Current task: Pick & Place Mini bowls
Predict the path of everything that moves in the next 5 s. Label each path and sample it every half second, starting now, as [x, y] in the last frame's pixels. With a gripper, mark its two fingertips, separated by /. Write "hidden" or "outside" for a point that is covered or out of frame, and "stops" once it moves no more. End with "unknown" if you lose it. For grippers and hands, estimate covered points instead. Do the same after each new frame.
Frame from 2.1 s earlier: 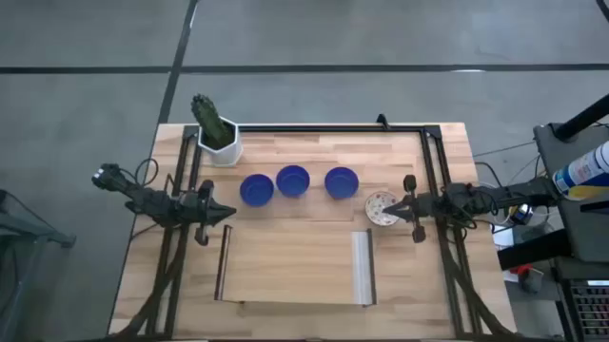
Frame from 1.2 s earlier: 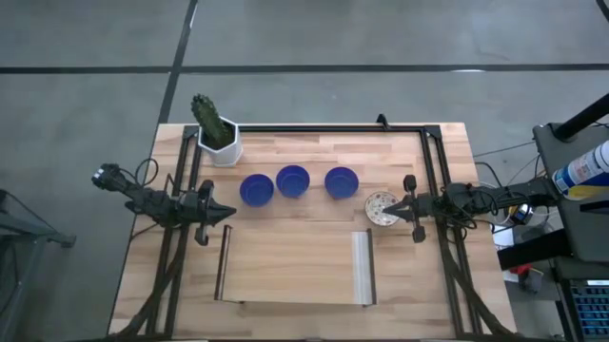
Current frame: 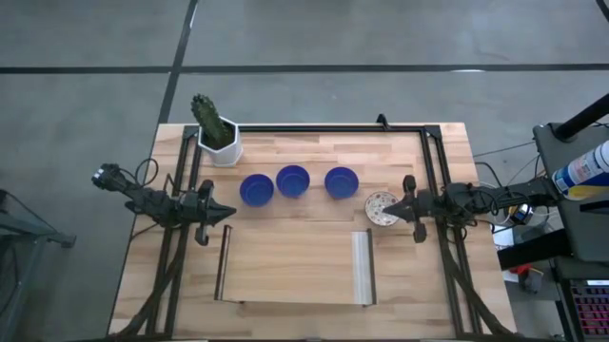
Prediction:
robot's left gripper: [237, 213]/[237, 213] [232, 207]/[232, 207] [231, 207]/[231, 207] [244, 215]/[244, 215] [248, 223]/[248, 223] stops
robot's right gripper: [382, 211]/[382, 211] [384, 209]/[384, 209] [392, 216]/[392, 216] [380, 247]/[380, 247] [363, 298]/[363, 298] outside outside [342, 339]/[341, 327] [340, 320]/[341, 309] [343, 320]/[344, 309] [359, 340]/[361, 325]

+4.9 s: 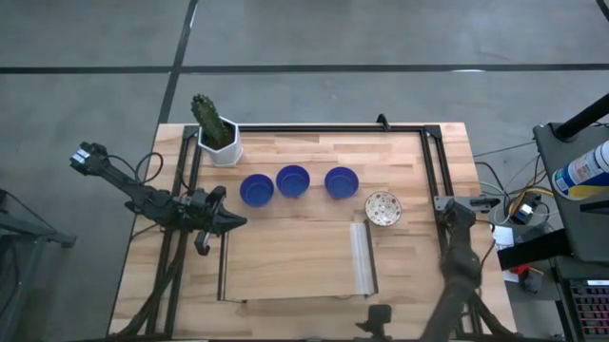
robot's right gripper: [356, 339]/[357, 325] [365, 317]/[367, 301] [351, 340]/[351, 337] [343, 338]/[343, 338] [351, 328]/[351, 328] [373, 329]/[373, 329] [406, 280]/[406, 280] [397, 260]/[400, 256] [385, 258]/[391, 255] [374, 262]/[379, 259] [365, 268]/[369, 265]

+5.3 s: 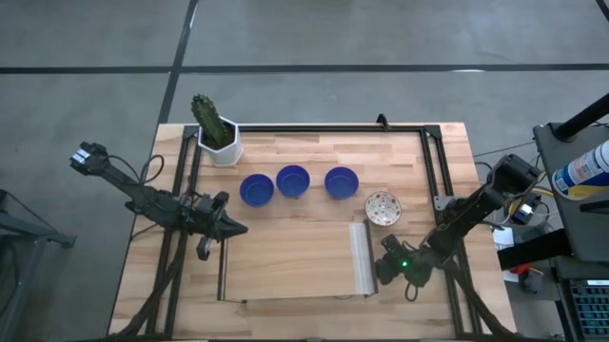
white floral mini bowl: [343, 280] [343, 280] [343, 280] [344, 281] [347, 281] [358, 274] [373, 264] [389, 253] [402, 238] [392, 234] [366, 249]
robot's right gripper: [361, 271]/[366, 268] [356, 272]/[360, 269] [356, 273]/[360, 270] [357, 272]/[359, 271] [359, 271]/[359, 271] [365, 261]/[365, 261] [381, 251]/[381, 251] [405, 244]/[405, 244] [420, 226]/[420, 226] [409, 221]/[409, 221] [379, 235]/[379, 235]

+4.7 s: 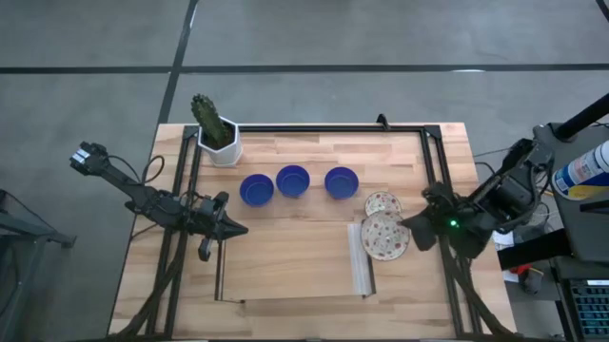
white floral mini bowl: [385, 236] [353, 257] [339, 267] [339, 265] stops
robot's left gripper: [247, 231]/[247, 231] [247, 231]/[247, 231] [247, 231]/[247, 231] [247, 232]/[247, 232] [247, 233]/[247, 233] [247, 233]/[247, 233] [247, 233]/[247, 233] [245, 231]/[245, 231] [243, 229]/[243, 230] [223, 246]/[225, 249] [204, 262]/[208, 264]
robot's right gripper: [402, 224]/[402, 224] [367, 242]/[367, 242] [350, 253]/[350, 253] [351, 248]/[351, 248] [353, 248]/[353, 248] [352, 247]/[354, 245] [353, 242]/[357, 238] [355, 234]/[358, 228] [356, 237]/[358, 232] stops

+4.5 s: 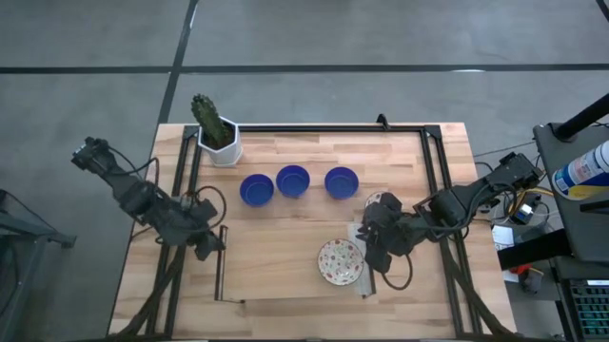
robot's left gripper: [223, 246]/[225, 249] [204, 262]/[208, 264] [199, 265]/[204, 267] [198, 275]/[203, 278] [203, 273]/[208, 275] [204, 270]/[209, 272] [215, 267]/[219, 269] [224, 266]/[226, 268] [229, 266]/[230, 267] stops
robot's right gripper: [357, 236]/[358, 232] [358, 239]/[359, 235] [359, 242]/[360, 237] [362, 248]/[363, 243] [365, 254]/[366, 250] stops

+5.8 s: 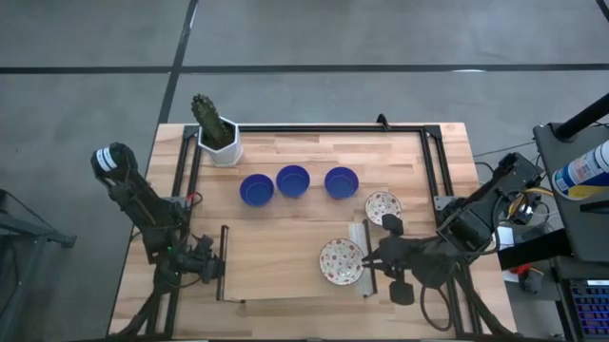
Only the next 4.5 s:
robot's left gripper: [234, 269]/[235, 270] [237, 271]/[238, 273] [242, 271]/[243, 273] [244, 275]/[245, 277] [248, 273]/[249, 275] [249, 274]/[250, 276] [250, 274]/[250, 274] [249, 272]/[249, 272] [243, 267]/[243, 268] [238, 263]/[238, 263]

